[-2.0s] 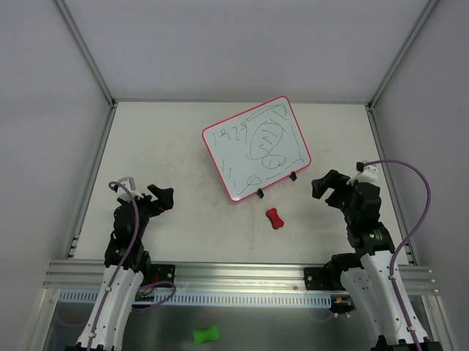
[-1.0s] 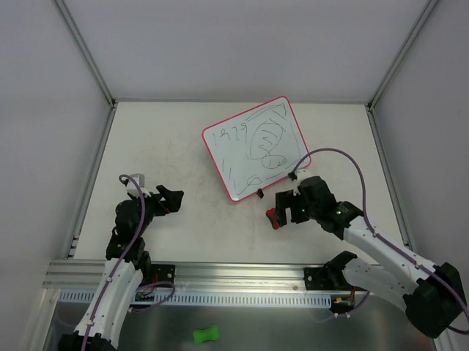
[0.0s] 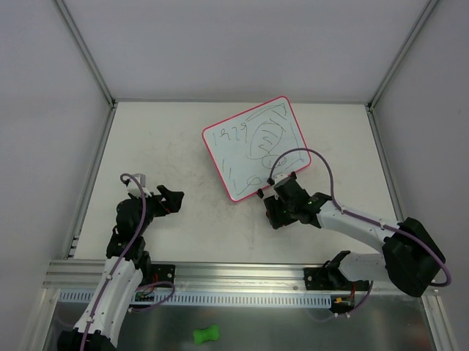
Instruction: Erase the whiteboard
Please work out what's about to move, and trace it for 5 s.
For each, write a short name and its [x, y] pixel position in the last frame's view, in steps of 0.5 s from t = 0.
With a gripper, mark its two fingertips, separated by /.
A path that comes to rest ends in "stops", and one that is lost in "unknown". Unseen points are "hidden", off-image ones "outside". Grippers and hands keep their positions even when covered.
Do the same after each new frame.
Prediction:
red bone-shaped eraser: [275, 218] [275, 218] [275, 218] [273, 217] [268, 203] [247, 167] [232, 144] [227, 134] [224, 132] [221, 132] [217, 137]
left gripper: [160, 186]/[184, 193] [160, 186]/[184, 193] [160, 186]/[184, 193] [160, 186]/[184, 193] [164, 184]/[188, 193] [166, 163]/[195, 174] [173, 140]/[204, 153] [187, 136]/[214, 150] [201, 145]/[216, 153] [214, 153]/[216, 155] [215, 153]/[216, 155]
right gripper: [269, 221]/[283, 217] [268, 220]/[282, 215] [269, 219]/[280, 216] [269, 218]/[278, 214] [263, 204]/[272, 200] [244, 168]/[253, 164] [229, 146]/[237, 142] [224, 135]/[232, 131] [221, 134]/[229, 130] [217, 134]/[225, 130] [214, 139]/[222, 135]

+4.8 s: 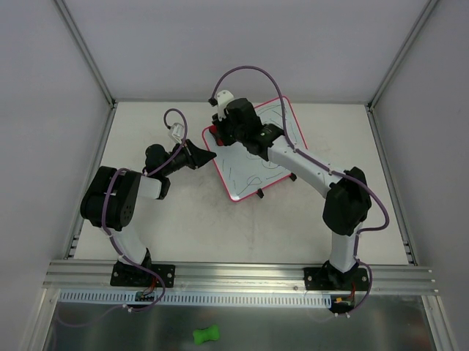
red bone-shaped eraser: [217, 135] [218, 139] [220, 138] [242, 130] [241, 132] [219, 145] [211, 142] [237, 128] [253, 123] [240, 137] [221, 140]
right gripper: [214, 137]/[221, 133] [214, 140]/[222, 137] [217, 139]/[225, 136] [239, 131]/[247, 128] [237, 133]/[245, 130] [216, 147]/[224, 143] [207, 143]/[216, 140] [233, 129]/[241, 126] [250, 123]/[259, 121] [237, 138]/[245, 134] [218, 142]/[226, 138]

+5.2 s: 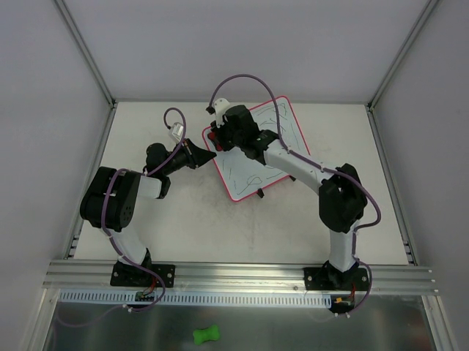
red bone-shaped eraser: [215, 141] [218, 143] [254, 142] [265, 143] [271, 137] [270, 135] [264, 116] [258, 117] [254, 116] [271, 107] [289, 107]
right gripper: [213, 143]/[220, 139] [215, 145]/[222, 141] [251, 142]/[259, 141] [262, 142]/[271, 142] [268, 137]/[276, 137] [268, 135]/[276, 135] [261, 117]/[269, 115] [255, 118]/[263, 115] [252, 117]/[260, 114] [268, 108]/[276, 107] [286, 106]/[294, 107]

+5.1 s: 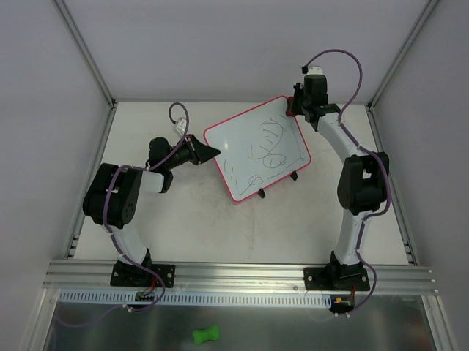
red bone-shaped eraser: [291, 107] [276, 117] [252, 124] [268, 123] [290, 131] [298, 150] [301, 151] [292, 123] [281, 118] [290, 125] [283, 131]
right gripper: [288, 106]/[296, 107] [273, 118]/[282, 117] [249, 125]/[257, 122] [265, 123]/[273, 122] [287, 129]/[295, 132] [296, 148]/[303, 151] [298, 149]/[306, 153] [289, 121]/[297, 124] [278, 117]/[286, 119] [287, 124]/[295, 126] [280, 131]/[288, 131]

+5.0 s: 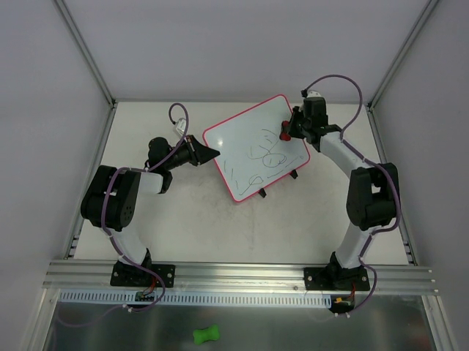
red bone-shaped eraser: [286, 131] [259, 135] [283, 138] [280, 140] [242, 150] [251, 153] [282, 151] [266, 153] [249, 158] [270, 143] [292, 152]
right gripper: [283, 130]/[291, 131] [256, 136]/[264, 134] [280, 137]/[288, 138] [277, 140]/[285, 141] [239, 151]/[247, 149] [248, 153]/[257, 152] [279, 150]/[287, 153] [263, 153]/[271, 152] [246, 159]/[253, 156] [268, 142]/[276, 143] [290, 151]/[297, 154]

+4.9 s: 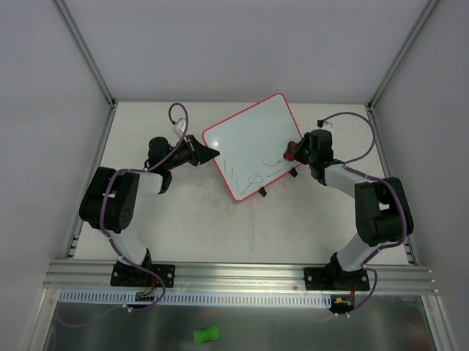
red bone-shaped eraser: [290, 151] [301, 159] [305, 158] [300, 153] [289, 159] [280, 166] [267, 167] [257, 164] [274, 159] [287, 159] [277, 155]
right gripper: [287, 149]/[295, 153] [298, 156]/[306, 160] [302, 156]/[310, 160] [297, 152]/[305, 155] [287, 158]/[295, 161] [277, 164]/[285, 168] [265, 166]/[273, 169] [254, 163]/[262, 165] [271, 158]/[279, 161] [284, 157]/[292, 161] [275, 155]/[283, 156]

